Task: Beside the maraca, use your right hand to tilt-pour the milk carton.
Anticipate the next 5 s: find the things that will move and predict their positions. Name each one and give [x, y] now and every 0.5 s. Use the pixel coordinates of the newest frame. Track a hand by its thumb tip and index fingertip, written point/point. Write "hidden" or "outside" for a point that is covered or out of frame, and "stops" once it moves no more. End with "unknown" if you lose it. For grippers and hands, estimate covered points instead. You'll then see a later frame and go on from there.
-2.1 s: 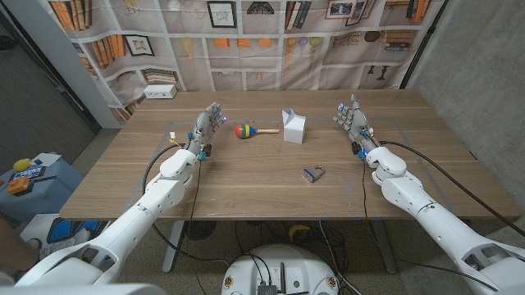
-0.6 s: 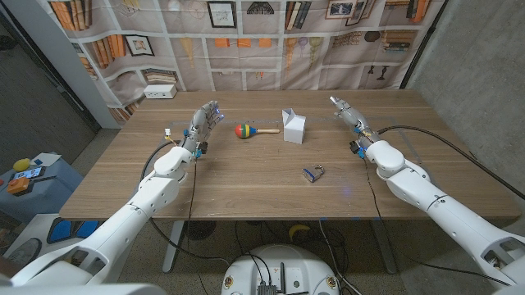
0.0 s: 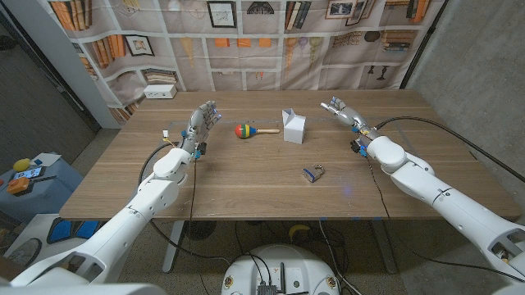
left robot hand: [202, 108]/[212, 102] [199, 110]/[210, 104] [198, 111]/[209, 105] [198, 113]/[208, 106] [198, 114]/[208, 107] [199, 115]/[209, 109] [200, 117]/[211, 111] stops
right robot hand: [321, 104]/[333, 98] [312, 111]/[325, 100] [305, 117]/[318, 102] [299, 122]/[311, 104] [295, 126]/[306, 107] [293, 129]/[303, 110] [291, 132]/[300, 112] stops

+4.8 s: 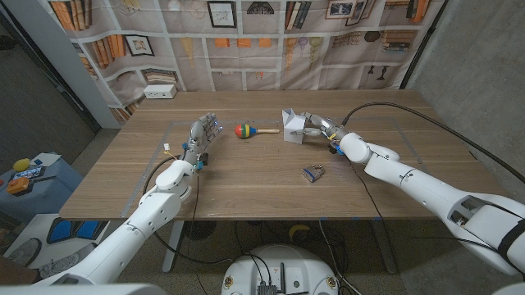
white milk carton: [294, 127] [294, 127] [294, 127] [294, 127] [297, 124] [301, 119] [305, 115] [310, 114] [314, 113] [318, 111] [324, 111]
right robot hand: [291, 132]/[297, 114] [292, 132]/[297, 114] [295, 132]/[297, 114] [294, 132]/[298, 113] [296, 129]/[301, 111] [300, 125]/[305, 105] [304, 120]/[309, 101] [309, 119]/[312, 99] [314, 118]/[315, 98] [319, 116]/[318, 97] [325, 117]/[323, 98]

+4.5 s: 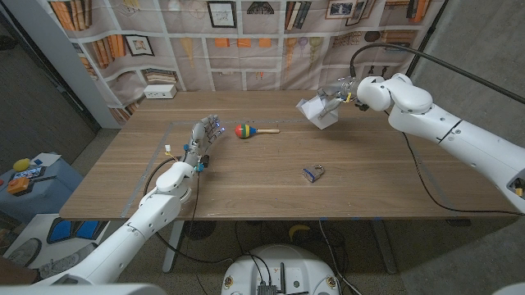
white milk carton: [318, 111] [324, 111] [330, 111] [335, 111] [338, 112] [338, 113] [336, 113] [332, 112] [326, 112] stops
left robot hand: [204, 121]/[217, 116] [204, 122]/[216, 117] [203, 123]/[215, 118] [202, 124]/[214, 119] [201, 125]/[213, 120] [200, 126]/[212, 121] [198, 128]/[211, 123] [198, 128]/[210, 123] [196, 125]/[209, 120] stops
right robot hand: [319, 116]/[318, 97] [325, 117]/[323, 98] [332, 118]/[327, 99] [337, 118]/[331, 100] [339, 119]/[333, 101] [339, 120]/[333, 102] [338, 120]/[331, 102] [334, 120]/[328, 102] [326, 120]/[324, 100] stops

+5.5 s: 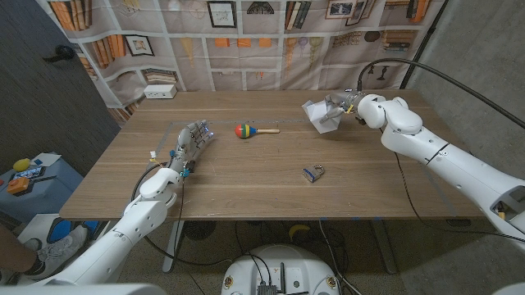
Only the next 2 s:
right robot hand: [320, 122]/[326, 100] [317, 124]/[325, 103] [316, 126]/[326, 106] [316, 127]/[325, 109] [316, 129]/[325, 111]

